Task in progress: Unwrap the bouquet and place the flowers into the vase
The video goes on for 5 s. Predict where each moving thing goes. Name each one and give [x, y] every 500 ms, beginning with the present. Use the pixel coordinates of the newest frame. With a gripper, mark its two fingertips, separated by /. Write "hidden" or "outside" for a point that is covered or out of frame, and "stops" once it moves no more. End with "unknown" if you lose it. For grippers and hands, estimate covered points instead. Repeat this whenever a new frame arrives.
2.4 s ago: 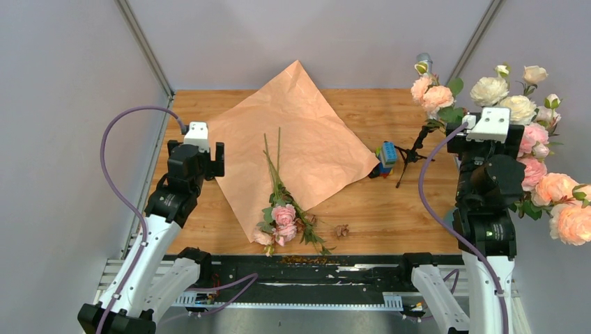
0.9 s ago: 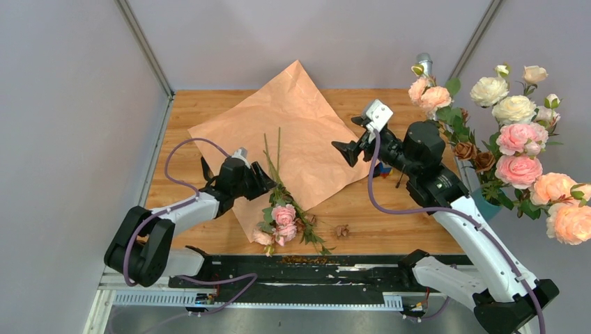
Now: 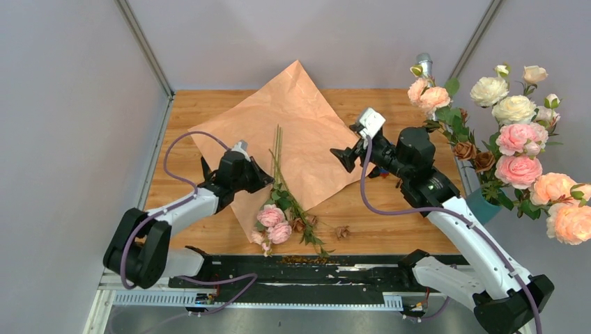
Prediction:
pink rose stem: [274, 205] [273, 205] [272, 205] [270, 203] [267, 201] [264, 199] [343, 146] [428, 95] [478, 103] [467, 100] [440, 90]
robot's left gripper: [274, 179]/[274, 179] [271, 167]/[271, 167] [275, 177]/[275, 177] [277, 183]/[277, 183] [277, 186]/[277, 186] [262, 177]/[278, 172] [230, 148]/[249, 142] [220, 154]/[243, 151] [217, 158]/[241, 158] stops
robot's right gripper: [330, 150]/[347, 128] [301, 179]/[312, 151] [279, 198]/[283, 173] [265, 212]/[264, 196] [256, 203]/[256, 202] [267, 192]/[268, 192] [349, 132]/[350, 131] [423, 116]/[425, 115] [475, 116]/[477, 116] [481, 118]/[483, 117] [447, 105]/[449, 104]

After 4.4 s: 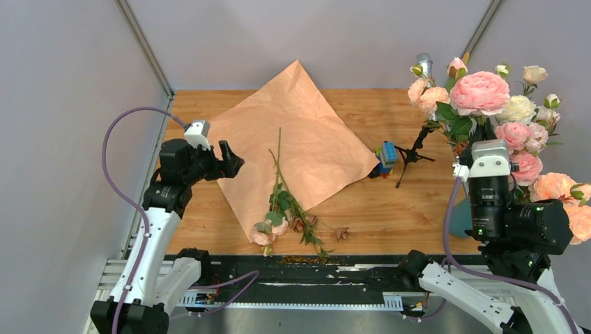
pink rose stem: [477, 103] [442, 92] [437, 83] [442, 91] [447, 95] [465, 102] [486, 104] [487, 104] [512, 106] [526, 111] [533, 119]
robot's right gripper: [479, 117]/[481, 116] [455, 108]/[456, 107] [450, 100]/[451, 100] [457, 109]/[458, 109] [459, 109]/[461, 109] [472, 119]/[473, 118] [492, 122]/[494, 122] [485, 121]/[487, 121] [506, 119]/[508, 119] [512, 129]/[514, 130] [522, 122]/[523, 123]

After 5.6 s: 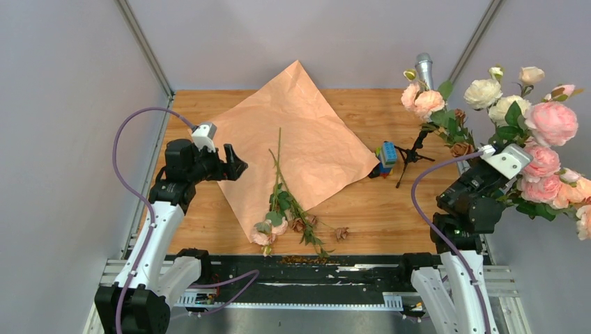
pink rose stem: [541, 128] [525, 136] [501, 131] [484, 127] [486, 134] [486, 141] stops
peach rose stem: [272, 207] [272, 207] [272, 207] [272, 207] [272, 207] [272, 207] [272, 207] [272, 207] [272, 207] [267, 206] [260, 202]
robot's left gripper: [224, 162]/[246, 164] [224, 163]/[246, 165] [224, 163]/[246, 165] [224, 163]/[246, 165] [225, 163]/[246, 165] [222, 164]/[245, 165] [246, 189]/[266, 188] [260, 201]/[277, 199] [269, 203]/[278, 202] [269, 200]/[270, 200] [262, 196]/[262, 196]
robot's right gripper: [519, 140]/[521, 141] [512, 150]/[516, 153] [504, 147]/[521, 160] [484, 135]/[517, 150] [471, 135]/[510, 146] [459, 112]/[506, 110] [396, 102]/[428, 86] [335, 115]/[358, 93] [321, 127]/[341, 106] [283, 168]/[296, 153] [276, 183]/[286, 174]

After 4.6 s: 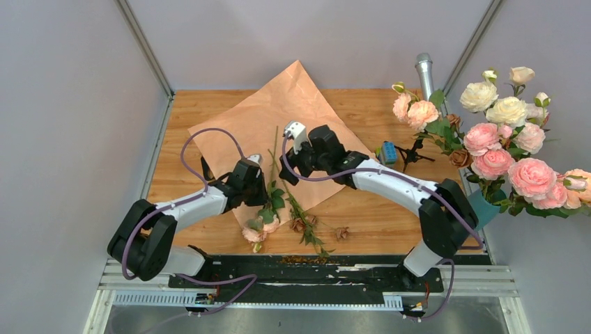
peach rose stem: [266, 206] [259, 201] [259, 199] [260, 197] [261, 195] [261, 201] [259, 204] [256, 206] [263, 202] [283, 179] [359, 93]
robot's left gripper: [269, 200]/[269, 200] [260, 193]/[260, 193] [234, 181]/[234, 181] [242, 168]/[242, 168] [267, 192]/[267, 192] [271, 199]/[271, 199] [271, 201]/[271, 201] [270, 201]/[270, 201] [266, 180]/[278, 184] [213, 135]/[238, 136] [189, 144]/[218, 141]
robot's right gripper: [281, 174]/[293, 161] [275, 182]/[285, 174] [275, 179]/[286, 171] [286, 160]/[299, 144] [285, 187]/[292, 163] [279, 202]/[281, 178] [270, 207]/[270, 190] [268, 199]/[268, 194] [282, 199]/[282, 197] [300, 180]/[301, 178] [375, 120]/[377, 119]

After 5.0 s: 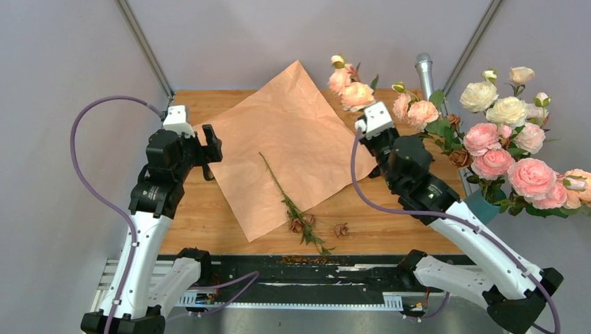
pink rose stem: [486, 142] [487, 142] [488, 142] [492, 143] [495, 145] [505, 149] stops
peach rose stem: [356, 94] [403, 81] [443, 71] [452, 74] [462, 78] [470, 84] [478, 87] [490, 84] [503, 80] [510, 80] [514, 81]
robot's left gripper: [190, 143]/[219, 140] [185, 155]/[214, 154] [182, 155]/[212, 154] [183, 156]/[212, 154] stops
robot's right gripper: [371, 121]/[373, 120] [427, 111]/[430, 111] [453, 99]/[456, 99] [470, 100]/[473, 100] [473, 108]/[476, 108] [475, 119]/[478, 120] [479, 122]/[482, 122] [480, 116]/[483, 116] [494, 107]/[498, 107] [500, 109]/[503, 110] [504, 110]/[508, 111]

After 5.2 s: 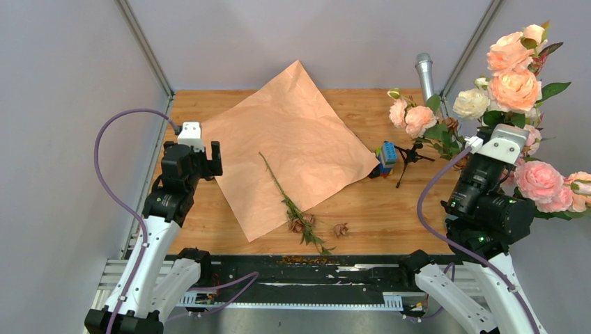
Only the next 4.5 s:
peach rose stem: [515, 81] [526, 84] [536, 84] [520, 93] [518, 102] [511, 108] [490, 106] [464, 103] [464, 104] [465, 113]
robot's right gripper: [507, 111]/[510, 111] [515, 114]/[518, 115] [525, 111]/[528, 112] [506, 123]/[509, 124] [506, 135]/[508, 136] [499, 138]/[514, 145] [488, 126]/[526, 138] [472, 120]/[498, 121] [493, 121]/[493, 122] [497, 131]/[500, 132]

